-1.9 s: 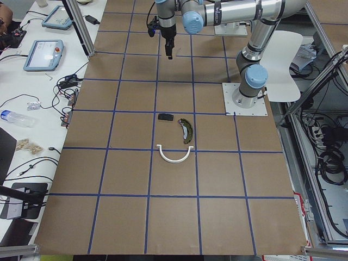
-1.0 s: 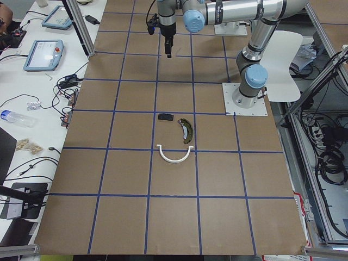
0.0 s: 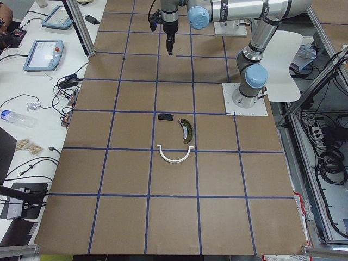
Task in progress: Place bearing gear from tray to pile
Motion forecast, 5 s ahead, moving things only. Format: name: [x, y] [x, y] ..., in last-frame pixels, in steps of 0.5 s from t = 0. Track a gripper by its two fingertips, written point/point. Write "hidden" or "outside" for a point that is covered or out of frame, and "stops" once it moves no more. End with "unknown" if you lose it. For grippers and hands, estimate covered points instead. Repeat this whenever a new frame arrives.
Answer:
small black bearing gear: hidden hidden hidden hidden hidden hidden [157, 34] hidden hidden [168, 61] [168, 61]
robot's left gripper: [171, 56]/[173, 45] [171, 57]/[172, 45] [170, 56]/[172, 44] [169, 54]/[170, 43] [168, 55]/[170, 44] [170, 56]/[172, 45] [171, 56]/[173, 45] [171, 57]/[173, 46] [170, 60]/[172, 49] [169, 59]/[171, 49] [167, 61]/[170, 52]
robot's right gripper: outside outside outside outside [162, 4]/[159, 3] [156, 26]/[154, 25] [167, 51]/[166, 50] [167, 55]/[167, 51] [159, 31]/[159, 24] [160, 2]/outside outside

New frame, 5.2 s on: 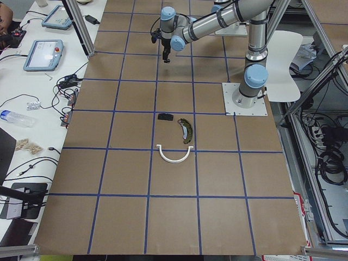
small black bearing gear: [168, 61] [168, 61] [168, 61] [168, 61] [166, 61] [160, 60] [156, 64] [156, 90] [157, 112] [161, 120] [164, 128]
robot's left gripper: [166, 63]/[169, 54] [166, 64]/[169, 56] [167, 65]/[170, 58] [168, 64]/[170, 59] [168, 64]/[170, 61] [166, 62]/[167, 60] [154, 63]/[155, 60] [151, 88]/[152, 85] [159, 116]/[160, 112] [161, 124]/[161, 121] [165, 129]/[166, 125]
robot's right gripper: outside outside outside outside outside outside outside outside outside outside [165, 12]/[166, 10]

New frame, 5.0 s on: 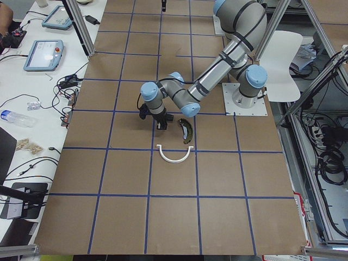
small black bearing gear: [164, 10] [167, 31] [172, 49] hidden hidden hidden [173, 61] stops
robot's left gripper: [165, 128]/[166, 125] [169, 131]/[169, 128] [166, 134]/[168, 123] [154, 119]/[157, 107] [148, 86]/[150, 75] [156, 65]/[157, 55] [165, 60]/[165, 50] [169, 61]/[168, 52] [172, 63]/[171, 55] [173, 64]/[172, 57] [173, 62]/[173, 60]
robot's right gripper: [165, 10]/[165, 9] [169, 36]/[169, 34] [175, 57]/[175, 55] [172, 58]/[172, 52] [168, 35]/[168, 28] [167, 9]/[168, 2] outside outside outside outside outside

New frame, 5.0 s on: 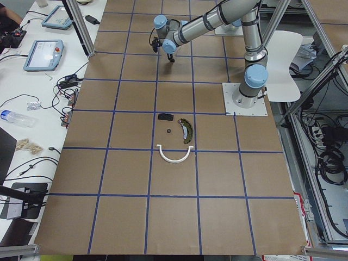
small black bearing gear: [173, 61] [166, 68] [157, 79] [151, 91] [155, 109] [160, 128] [162, 133] [164, 133] [166, 134] stops
robot's left gripper: [173, 62]/[173, 60] [168, 60]/[167, 58] [154, 66]/[154, 63] [150, 98]/[150, 94] [154, 120]/[155, 116] [160, 132]/[161, 128] [163, 133]/[164, 130] [164, 133]/[165, 130] [166, 135]/[167, 132] stops

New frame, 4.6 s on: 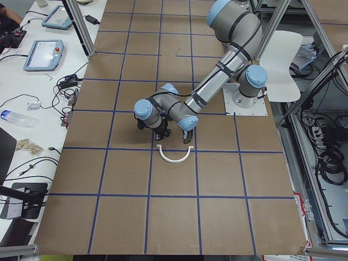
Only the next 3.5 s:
robot's left gripper: [166, 136]/[167, 132] [166, 136]/[167, 133] [166, 137]/[168, 132] [161, 136]/[164, 123] [147, 103]/[149, 91] [148, 65]/[149, 53] [158, 51]/[160, 40] [166, 50]/[168, 40]

